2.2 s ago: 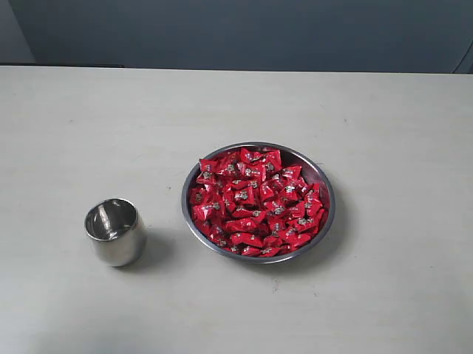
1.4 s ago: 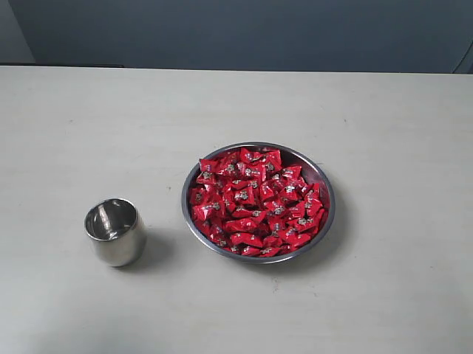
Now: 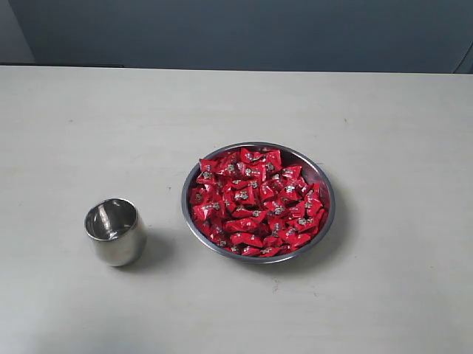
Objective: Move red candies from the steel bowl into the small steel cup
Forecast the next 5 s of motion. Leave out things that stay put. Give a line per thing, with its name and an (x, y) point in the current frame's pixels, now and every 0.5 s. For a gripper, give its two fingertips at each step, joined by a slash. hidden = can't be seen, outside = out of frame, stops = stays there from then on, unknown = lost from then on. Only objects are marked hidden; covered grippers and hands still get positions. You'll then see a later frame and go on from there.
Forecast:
red wrapped candy: (255, 172) (255, 172) (255, 172) (255, 172) (255, 172) (255, 172) (255, 172) (254, 180) (253, 183) (253, 178) (255, 161)
robot's right gripper: outside outside (376, 76)/(376, 76) (290, 180)/(308, 177) (272, 176)/(288, 173) (260, 181)/(276, 180) (258, 191)/(274, 191) (254, 201)/(270, 199) (255, 204)/(269, 203) (257, 199)/(268, 198) (257, 181)/(268, 180)

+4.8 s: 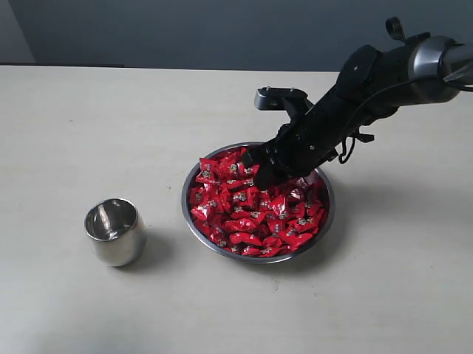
red wrapped candy: (253, 170) (256, 149) (232, 118) (154, 138) (129, 165) (118, 194) (106, 224) hidden (98, 217) (106, 220) (108, 223)
robot's right gripper: (256, 185)/(267, 184) (257, 162)/(269, 160) (228, 127)/(238, 124) (152, 149)/(164, 143) (103, 185)/(115, 178) (98, 215)/(110, 207) (94, 220)/(106, 211) (98, 233)/(110, 223) (85, 212)/(98, 203) (101, 218)/(113, 208) (100, 218)/(112, 209)

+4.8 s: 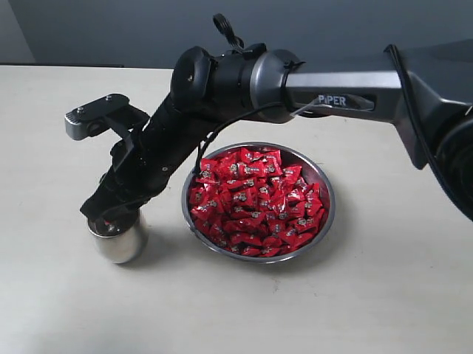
robot's right gripper: (100, 218)/(112, 208) (99, 221)/(113, 211) (92, 207)/(116, 190) (101, 98)/(124, 87) (227, 106)/(247, 97) (278, 133)/(297, 124) (280, 179)/(297, 172) (275, 196)/(293, 190) (268, 195)/(286, 188) (271, 208)/(288, 200) (270, 213)/(287, 206)

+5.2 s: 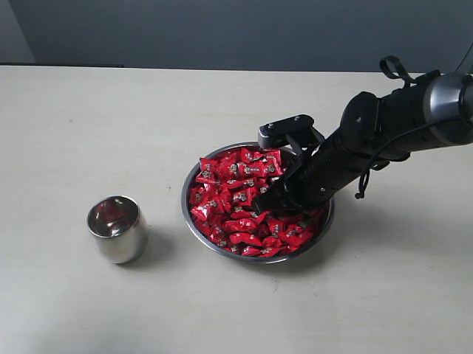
red wrapped candy: (278, 211) (277, 206) (277, 152) (265, 150) (175, 175) (127, 201) (115, 218) (115, 223) (115, 227) stops
robot's right gripper: (271, 213)/(286, 207) (273, 209)/(283, 205) (271, 145)/(282, 141) (256, 144)/(267, 140) (157, 168)/(169, 161) (97, 199)/(109, 191) (95, 208)/(107, 200) (100, 214)/(112, 206) (93, 218)/(118, 201) (104, 163)/(104, 162) (229, 123)/(229, 123)

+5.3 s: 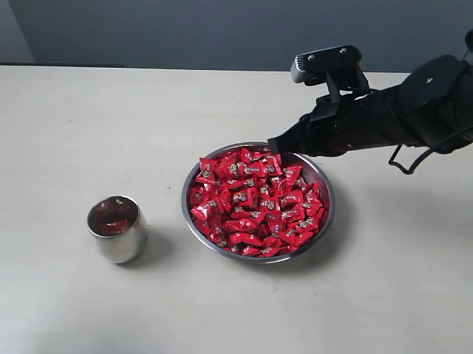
robot's right gripper: (290, 139)/(290, 139) (287, 174)/(287, 174) (279, 160)/(279, 160) (291, 176)/(291, 176) (277, 171)/(298, 169) (276, 167)/(296, 166) (278, 182)/(297, 181) (284, 184)/(304, 182) (280, 187)/(300, 186) (278, 189)/(297, 188) (274, 187)/(293, 187)

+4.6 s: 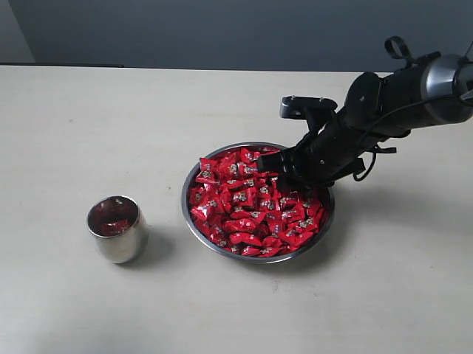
red wrapped candy: (276, 184) (274, 184) (274, 181) (276, 164) (258, 161) (234, 159) (161, 158) (115, 195) (109, 202) (112, 209) (115, 212)
robot's right gripper: (278, 188)/(297, 188) (273, 190)/(292, 190) (283, 190)/(283, 190) (286, 170)/(286, 169) (292, 163)/(293, 163) (243, 156)/(244, 156) (168, 153)/(168, 153) (117, 190)/(117, 190) (110, 201)/(110, 201) (114, 210)/(114, 209) (114, 211)/(115, 211)

